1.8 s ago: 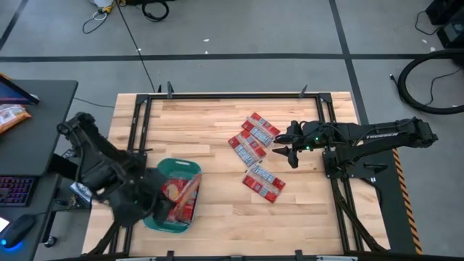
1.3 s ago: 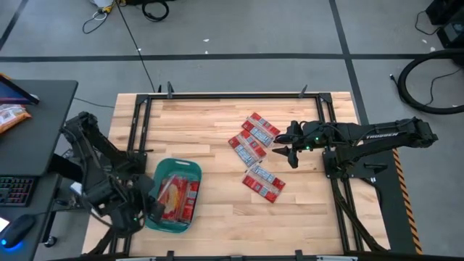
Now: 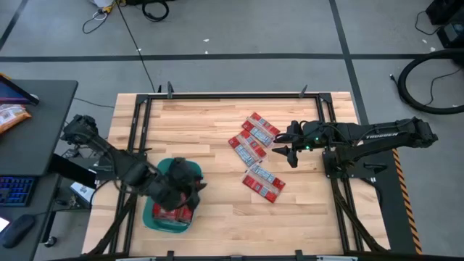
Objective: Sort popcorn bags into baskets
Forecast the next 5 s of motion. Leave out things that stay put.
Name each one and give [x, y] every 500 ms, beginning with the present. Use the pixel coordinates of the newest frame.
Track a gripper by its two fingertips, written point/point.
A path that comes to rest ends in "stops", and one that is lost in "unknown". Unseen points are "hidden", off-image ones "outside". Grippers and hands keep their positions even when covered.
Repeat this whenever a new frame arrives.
robot's left gripper: [203, 179]/[207, 185] [230, 165]/[233, 172] [242, 172]/[245, 177] [241, 173]/[244, 178] [244, 169]/[247, 175] [244, 154]/[246, 160] [242, 139]/[243, 145] [238, 146]/[236, 152] [235, 147]/[232, 152] [233, 150]/[233, 150] [234, 148]/[234, 148]
robot's right gripper: [272, 150]/[273, 142] [272, 154]/[273, 148] [273, 156]/[274, 150] [274, 160]/[275, 154] [277, 164]/[278, 158] [278, 163]/[280, 158] [277, 161]/[279, 155] stops

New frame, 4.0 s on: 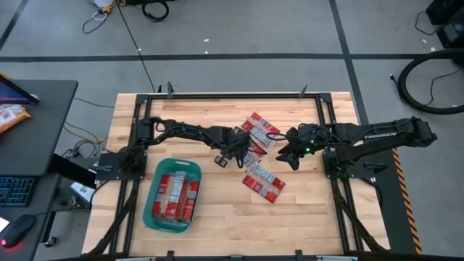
red popcorn bag: [246, 149] [245, 149] [244, 150] [242, 150] [236, 154] [216, 160] [190, 185] [169, 187] [163, 190] [165, 196] [167, 198]
robot's left gripper: [235, 147]/[232, 152] [233, 150]/[233, 150] [234, 148]/[234, 148] [233, 145]/[233, 145] [226, 149]/[226, 149] [209, 159]/[209, 159] [184, 186]/[184, 186] [159, 190]/[159, 190] [152, 189]/[153, 189] [158, 202]/[162, 204] [195, 188]/[199, 193]

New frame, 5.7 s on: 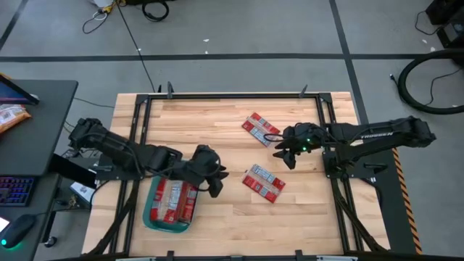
red popcorn bag: [261, 130] [261, 130] [261, 130] [261, 130] [260, 130] [260, 129] [260, 130] [257, 136] [255, 145] [250, 151] [245, 153]
robot's left gripper: [226, 168]/[229, 173] [228, 165]/[231, 170] [221, 171]/[224, 176] [219, 173]/[221, 178] [219, 174]/[221, 179] [218, 176]/[221, 181] [219, 174]/[221, 179] [221, 164]/[225, 169] [230, 146]/[238, 149] [236, 146]/[244, 148] [242, 150]/[244, 150]
robot's right gripper: [273, 155]/[275, 148] [268, 144]/[272, 137] [271, 131]/[275, 127] [265, 132]/[271, 127] [267, 133]/[271, 129] [267, 132]/[268, 131] [269, 127]/[269, 127] [266, 134]/[266, 134] [266, 145]/[266, 145] [258, 147]/[258, 147] [255, 150]/[255, 149]

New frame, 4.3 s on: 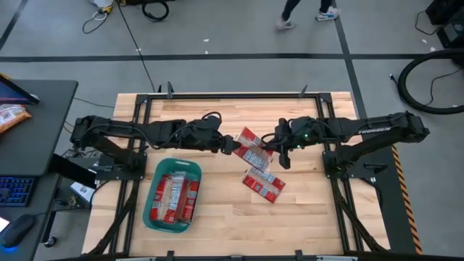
red popcorn bag: [252, 149] [247, 152] [242, 155] [206, 178] [168, 200] [163, 201] [165, 202] [169, 202] stops
robot's left gripper: [234, 142]/[242, 144] [240, 149]/[245, 150] [242, 153]/[243, 153] [212, 181]/[212, 182] [171, 192]/[171, 193] [161, 197]/[161, 199] [160, 193]/[161, 200] [170, 186]/[171, 194] [201, 188]/[203, 195] [217, 193]/[219, 199] [215, 197]/[217, 203]
robot's right gripper: [263, 148]/[263, 147] [255, 148]/[255, 148] [257, 156]/[257, 152] [266, 143]/[267, 134] [266, 141]/[267, 132] [266, 142]/[267, 133] [266, 141]/[267, 133] [264, 140]/[265, 132] [264, 141]/[265, 132] [261, 156]/[261, 149] [271, 166]/[273, 160]

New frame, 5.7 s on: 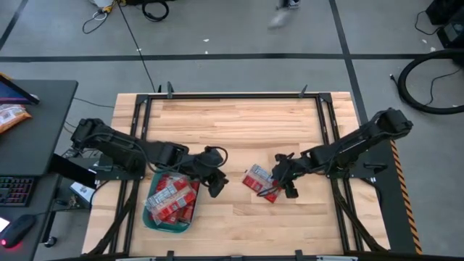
red popcorn bag: [264, 183] [249, 186] [249, 186] [248, 186] [248, 186] [248, 186] [248, 186] [248, 186] [248, 186] [246, 186] [243, 187]
robot's left gripper: [225, 177]/[228, 182] [226, 183]/[229, 189] [229, 182]/[232, 188] [236, 181]/[239, 187] [235, 173]/[236, 182] [232, 175]/[229, 187] [232, 176]/[229, 188] [232, 178]/[229, 189] [232, 181]/[229, 190] [229, 188]/[229, 188] [227, 189]/[227, 189]
robot's right gripper: [273, 186]/[271, 179] [254, 190]/[251, 183] [257, 179]/[256, 171] [278, 180]/[277, 172] [277, 180]/[276, 172] [278, 182]/[277, 174] [277, 182]/[276, 174] [275, 180]/[274, 172] stops

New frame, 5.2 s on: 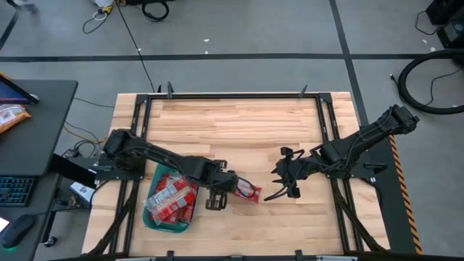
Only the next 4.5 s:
red popcorn bag: [241, 188] [233, 181] [205, 183] [173, 189] [169, 190] stops
robot's left gripper: [225, 189]/[225, 189] [216, 184]/[216, 184] [190, 191]/[190, 191] [155, 208]/[155, 208] [156, 204]/[156, 204] [169, 205]/[173, 206] [184, 173]/[187, 175] [193, 142]/[193, 143] [195, 127]/[195, 127] [181, 126]/[181, 126]
robot's right gripper: [273, 182]/[272, 174] [271, 177]/[271, 169] [270, 173]/[270, 165] [270, 172]/[270, 164] [270, 170]/[269, 162] [270, 172]/[270, 164] [269, 169]/[269, 162] [276, 144]/[276, 137] [289, 128]/[290, 122] [294, 128]/[296, 124]

